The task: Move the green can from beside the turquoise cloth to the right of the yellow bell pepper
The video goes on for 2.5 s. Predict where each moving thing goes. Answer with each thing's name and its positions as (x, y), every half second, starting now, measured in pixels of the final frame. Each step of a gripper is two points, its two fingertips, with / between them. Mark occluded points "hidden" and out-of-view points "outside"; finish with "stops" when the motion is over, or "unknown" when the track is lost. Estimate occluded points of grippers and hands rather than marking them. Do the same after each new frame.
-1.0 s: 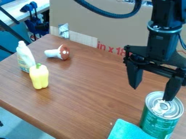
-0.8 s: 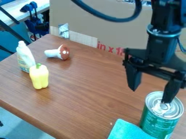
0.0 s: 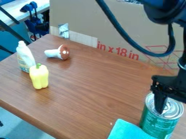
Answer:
green can: (161, 116) (161, 116) (160, 117) (136, 101) (115, 86) (96, 77)
black robot gripper: (160, 114)/(185, 125) (164, 111)/(185, 123) (159, 108)/(185, 121) (129, 88)/(155, 98) (106, 70)/(128, 78) (77, 52)/(98, 56)

